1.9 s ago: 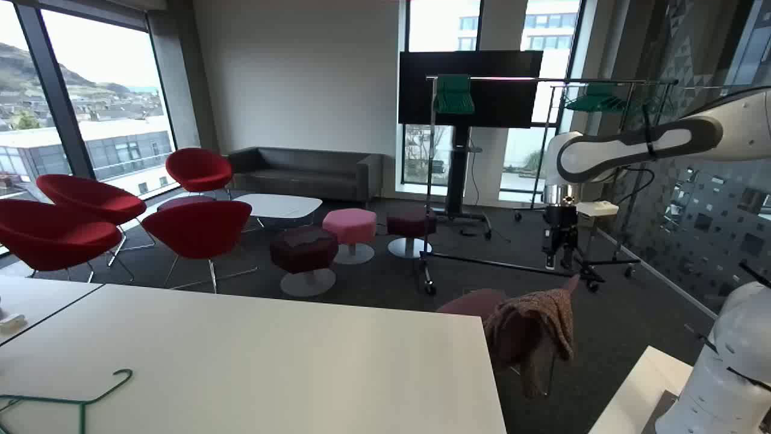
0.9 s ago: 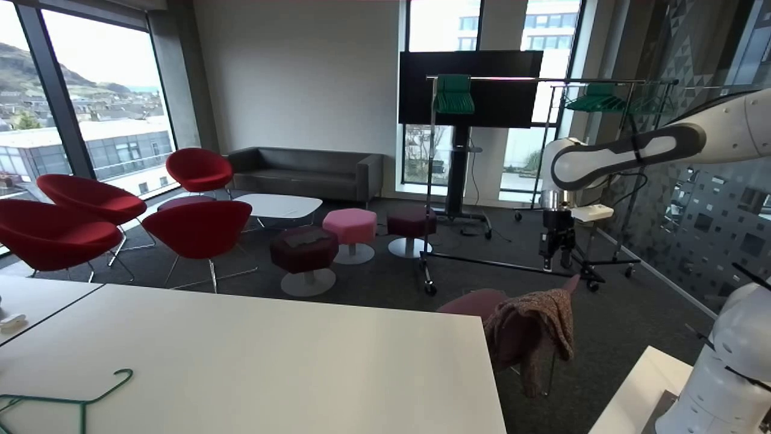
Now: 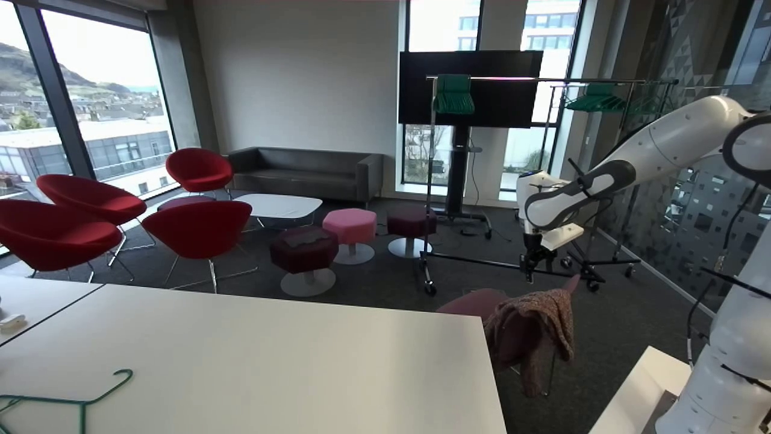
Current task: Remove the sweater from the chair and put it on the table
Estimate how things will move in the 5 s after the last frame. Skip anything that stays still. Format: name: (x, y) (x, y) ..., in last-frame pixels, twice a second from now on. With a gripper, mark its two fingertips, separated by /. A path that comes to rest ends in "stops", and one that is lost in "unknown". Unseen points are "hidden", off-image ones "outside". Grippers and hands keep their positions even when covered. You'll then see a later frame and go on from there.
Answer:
gripper: (549, 271)/(531, 282) (550, 277)/(536, 292) (547, 292)/(540, 313) (547, 294)/(540, 315) (546, 293)/(539, 314) (531, 288)/(526, 310) (541, 293)/(534, 315) (541, 294)/(534, 314) (540, 297)/(536, 309) (540, 303)/(539, 306) (539, 299)/(538, 301)

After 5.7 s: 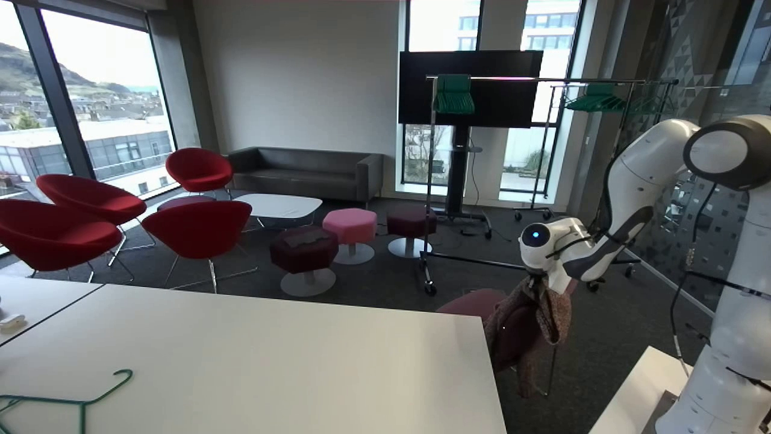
brown knitted sweater: (528, 324) (522, 323) (513, 323) (513, 318) (517, 314) (521, 315) (523, 315) (522, 313) (519, 297) (496, 267) (466, 256)
gripper: (538, 279)/(537, 282) (530, 271)/(529, 273) (515, 264)/(514, 267) (518, 254)/(517, 256) (534, 249)/(533, 251) (534, 236)/(534, 238) (534, 234)/(533, 236) (533, 236)/(532, 239) (530, 221)/(529, 223) (505, 173)/(504, 175) (466, 154)/(465, 156)

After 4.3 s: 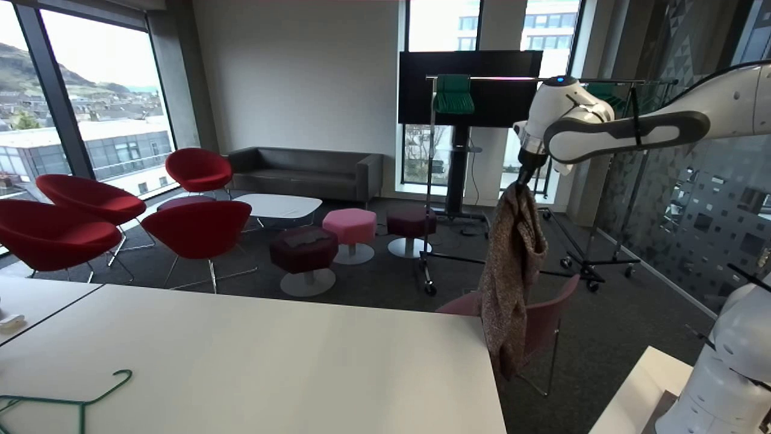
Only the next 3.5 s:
brown knitted sweater: (511, 272) (480, 261) (449, 250) (439, 281) (436, 315) (435, 325) (427, 339) (422, 345)
gripper: (520, 192)/(518, 194) (484, 161)/(483, 164) (450, 156)/(449, 159) (436, 200)/(436, 203) (424, 250)/(425, 253) (420, 279)/(420, 282) (417, 281)/(420, 296) (421, 245)/(426, 270)

